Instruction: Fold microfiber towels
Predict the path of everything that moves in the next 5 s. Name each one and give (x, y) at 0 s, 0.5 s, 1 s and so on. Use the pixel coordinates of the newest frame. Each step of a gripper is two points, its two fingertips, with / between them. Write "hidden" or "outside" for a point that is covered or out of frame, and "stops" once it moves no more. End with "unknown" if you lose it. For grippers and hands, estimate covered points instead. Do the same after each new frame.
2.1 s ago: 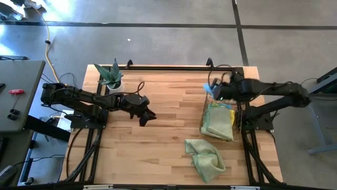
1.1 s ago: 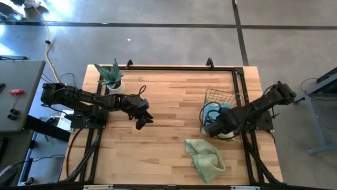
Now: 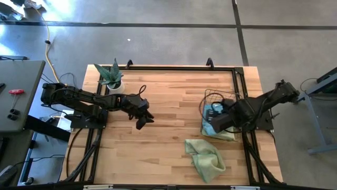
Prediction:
light green microfiber towel: (206, 159) (206, 159) (206, 159) (206, 159) (206, 159) (206, 159) (206, 158) (191, 154) (180, 141) (169, 126) (165, 120)
robot's left gripper: (154, 119)/(154, 122) (154, 119)/(155, 123) (159, 128)/(158, 132) (165, 144)/(164, 149) (188, 155)/(187, 161) (197, 159)/(196, 165) (187, 163)/(186, 169) (177, 142)/(177, 149) (169, 138)/(168, 146) (155, 112)/(156, 118) (137, 107)/(139, 112)
robot's right gripper: (215, 119)/(222, 121) (197, 134)/(203, 132) (206, 147)/(212, 143) (209, 147)/(215, 142) (214, 152)/(219, 147) (216, 160)/(221, 155) (214, 171)/(218, 165) (201, 169)/(204, 162) (174, 138)/(177, 133) (166, 118)/(170, 113) (164, 104)/(168, 98)

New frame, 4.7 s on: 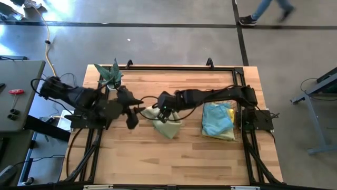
robot's left gripper: (145, 103)/(147, 108) (134, 113)/(136, 117) (144, 125)/(145, 129) (148, 123)/(149, 126) (149, 120)/(150, 123) (150, 119)/(152, 122) (160, 109)/(161, 113) (159, 107)/(160, 111) (160, 113)/(161, 116) (161, 111)/(161, 111) (162, 108)/(162, 108)
robot's right gripper: (162, 111)/(166, 105) (168, 102)/(172, 96) (164, 117)/(164, 111) (165, 119)/(165, 115) (167, 122)/(167, 120) (166, 119)/(166, 119) (168, 113)/(168, 113) (163, 108)/(163, 108) (162, 106)/(162, 106) (163, 105)/(163, 105) (171, 95)/(171, 91)

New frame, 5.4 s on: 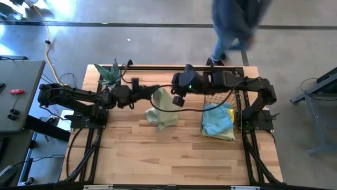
light green microfiber towel: (162, 109) (161, 105) (160, 101) (160, 100) (159, 100) (159, 98) stops
robot's left gripper: (160, 87)/(160, 87) (159, 78)/(159, 78) (160, 79)/(160, 79) (160, 77)/(160, 77) (159, 75)/(159, 75) (158, 74)/(158, 74) (157, 71)/(157, 71) stops
robot's right gripper: (171, 87)/(172, 83) (167, 84)/(169, 81) (163, 86)/(166, 83) (168, 94)/(171, 92) (180, 95)/(182, 92) (169, 107)/(171, 105) (169, 105)/(171, 104) (165, 103)/(167, 101) (166, 105)/(169, 103) stops

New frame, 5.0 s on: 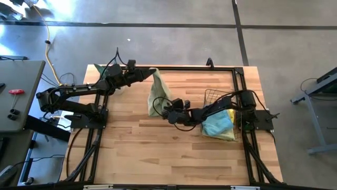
light green microfiber towel: (160, 97) (160, 97) (162, 102) (165, 108) (176, 101) (173, 98) (172, 95) (168, 89) (169, 81) (168, 92) (168, 102)
robot's left gripper: (156, 70)/(156, 70) (157, 70)/(157, 70) (158, 80)/(158, 80) (157, 93)/(157, 93) (162, 83)/(162, 83) (156, 81)/(156, 81) (150, 81)/(150, 81) (151, 65)/(151, 65) (147, 57)/(147, 57) (141, 84)/(141, 84) (142, 93)/(142, 93)
robot's right gripper: (167, 102)/(170, 101) (167, 103)/(169, 102) (168, 103)/(168, 103) (184, 101)/(184, 101) (193, 98)/(193, 98) (194, 92)/(194, 92) (191, 94)/(191, 94) (192, 79)/(192, 79) (191, 67)/(191, 67) (184, 98)/(184, 98) (188, 110)/(188, 109)

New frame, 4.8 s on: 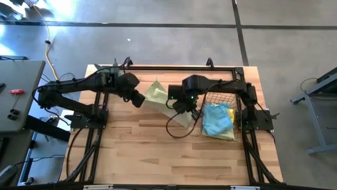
light green microfiber towel: (167, 103) (168, 98) (165, 89) (165, 93) (167, 106) (167, 112) (166, 116) (166, 118) (166, 118) (166, 118) (164, 120)
robot's left gripper: (140, 95)/(140, 95) (145, 79)/(145, 79) (140, 51)/(140, 51) (140, 97)/(140, 97) (138, 118)/(138, 118) (136, 125)/(136, 125) (132, 132)/(134, 134) (132, 134)/(129, 139) (137, 135)/(135, 140) (142, 130)/(141, 135) (139, 134)/(139, 139)
robot's right gripper: (187, 109)/(187, 109) (186, 91)/(186, 91) (188, 75)/(188, 75) (188, 115)/(188, 115) (184, 135)/(184, 135) (181, 141)/(181, 141) (181, 146)/(179, 142) (185, 144)/(185, 139) (185, 164)/(185, 158) (180, 147)/(182, 142) (179, 145)/(181, 140)

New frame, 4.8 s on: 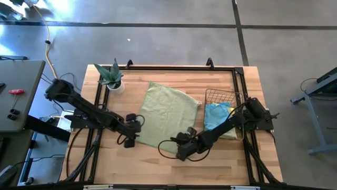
light green microfiber towel: (166, 118) (162, 123) (160, 125) (160, 125) (160, 125) (160, 125) (160, 125) (159, 126) (159, 126) (157, 128) (153, 130)
robot's left gripper: (140, 131)/(140, 136) (137, 145)/(136, 149) (137, 154)/(136, 158) (137, 155)/(134, 161) (139, 155)/(136, 162) (140, 153)/(137, 160) (139, 152)/(137, 160) (139, 152)/(137, 159) (137, 151)/(135, 158) (136, 157)/(136, 158) (134, 157)/(134, 157)
robot's right gripper: (177, 145)/(179, 141) (181, 143)/(183, 138) (181, 152)/(181, 147) (187, 156)/(187, 151) (188, 155)/(188, 149) (188, 153)/(188, 150) (186, 153)/(186, 153) (180, 153)/(180, 153) (181, 154)/(181, 154) (182, 153)/(182, 153) (182, 149)/(182, 149)

